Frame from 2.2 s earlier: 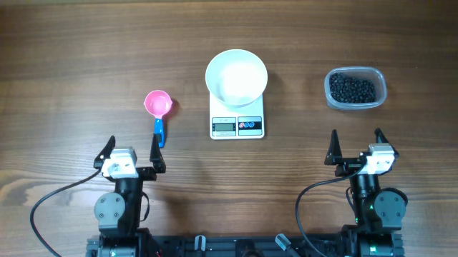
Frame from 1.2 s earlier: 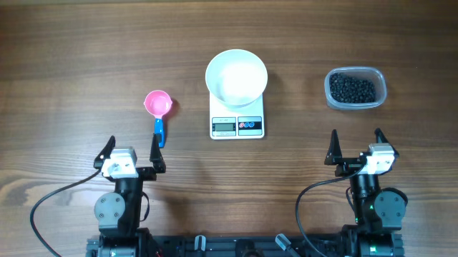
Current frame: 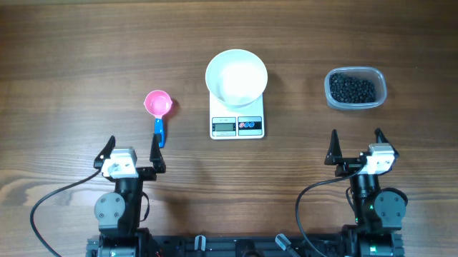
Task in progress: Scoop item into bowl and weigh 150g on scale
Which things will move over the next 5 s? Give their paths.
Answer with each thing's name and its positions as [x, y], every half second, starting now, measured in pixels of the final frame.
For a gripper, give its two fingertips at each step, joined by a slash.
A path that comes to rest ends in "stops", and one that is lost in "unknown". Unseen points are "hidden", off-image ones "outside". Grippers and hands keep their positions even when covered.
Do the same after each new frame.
robot's left gripper: [115, 137]/[154, 136] [115, 137]/[154, 136] [115, 137]/[154, 136] [115, 137]/[154, 136] [120, 135]/[159, 137] [160, 134]/[194, 167] [148, 129]/[180, 142] [136, 128]/[163, 111] [144, 136]/[170, 125] [152, 130]/[169, 125] [161, 129]/[172, 126]

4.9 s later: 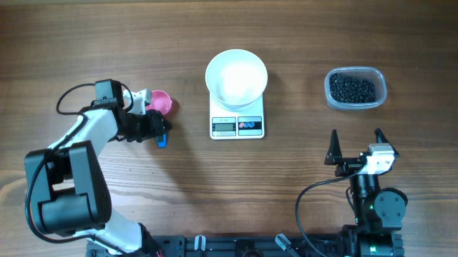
pink scoop with blue handle: [159, 113] [160, 113] [157, 108] [156, 103] [161, 102] [176, 117] [172, 106] [168, 94] [163, 83] [156, 72] [145, 61]
robot's left gripper: [160, 130]/[172, 126] [163, 127]/[171, 125] [166, 125]/[167, 124] [169, 108]/[169, 108] [182, 113]/[182, 113] [197, 131]/[197, 131] [195, 121]/[195, 121] [187, 94]/[187, 94] [194, 97]/[194, 97] [184, 76]/[184, 76] [179, 66]/[179, 66]
robot's right gripper: [334, 131]/[375, 129] [334, 131]/[375, 129] [334, 131]/[375, 129] [334, 131]/[375, 129] [334, 131]/[375, 129] [334, 131]/[375, 129] [318, 136]/[337, 134] [332, 147]/[324, 136] [319, 100]/[328, 114] [253, 112]/[258, 111] [196, 92]/[201, 95]

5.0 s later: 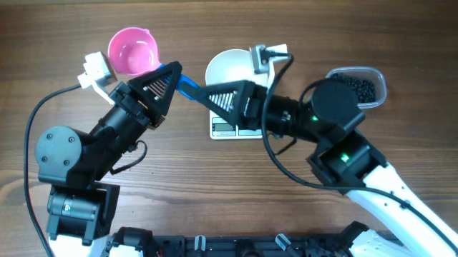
pink scoop with blue handle: [145, 61] [151, 63] [159, 65] [157, 62] [157, 61] [157, 61] [157, 61] [157, 60] [158, 60] [157, 59] [187, 45]
robot's left gripper: [179, 66]/[179, 66] [188, 71]/[188, 71] [190, 71]/[190, 71] [190, 68]/[190, 68] [190, 67]/[190, 67] [189, 67]/[189, 67] [189, 67]/[189, 67] [190, 66]/[190, 66] [190, 66]/[190, 66] [190, 66]/[190, 65] [195, 86]/[198, 67]
robot's right gripper: [196, 92]/[201, 95] [193, 90]/[196, 94] [192, 92]/[193, 96] [192, 92]/[193, 94] [193, 89]/[193, 92] [193, 86]/[194, 89] [194, 83]/[195, 85] [194, 83]/[195, 85] [193, 85]/[194, 88] [193, 86]/[194, 87] [211, 74]/[212, 74]

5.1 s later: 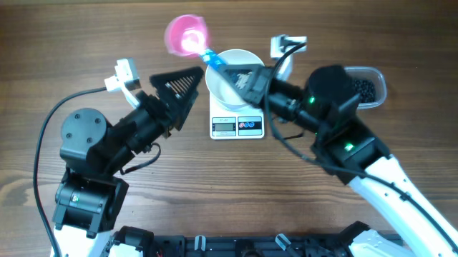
pink scoop with blue handle: [195, 41] [295, 65] [337, 75] [341, 72] [350, 69] [369, 37] [375, 36] [374, 40] [373, 45] stops
robot's left gripper: [197, 91]/[203, 75] [188, 134]/[214, 128] [178, 136]/[207, 126] [176, 142]/[208, 132] [187, 140]/[222, 139] [197, 133]/[233, 130] [206, 129]/[240, 132] [203, 129]/[238, 134] [207, 130]/[240, 133] [207, 125]/[240, 125] [209, 120]/[242, 120]
robot's right gripper: [227, 68]/[227, 69] [323, 80]/[324, 81] [343, 98]/[344, 99] [348, 83]/[350, 84] [352, 88]/[354, 88] [370, 56]/[372, 56] [373, 57]/[375, 57] [371, 70]/[373, 71] [371, 68]/[373, 68] stops

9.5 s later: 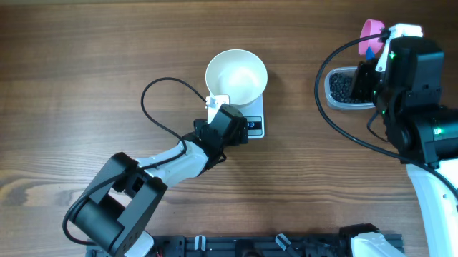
robot's left gripper: [212, 123]/[243, 124] [211, 124]/[243, 124] [211, 125]/[243, 125] [210, 125]/[242, 126] [198, 123]/[233, 125] [127, 135]/[158, 117] [114, 139]/[144, 117] stops
robot's right gripper: [369, 64]/[372, 64] [369, 64]/[372, 65] [369, 64]/[372, 65] [369, 65]/[371, 65] [369, 65]/[371, 65] [369, 69]/[371, 69] [369, 70]/[371, 70] [428, 56]/[430, 56] outside outside outside

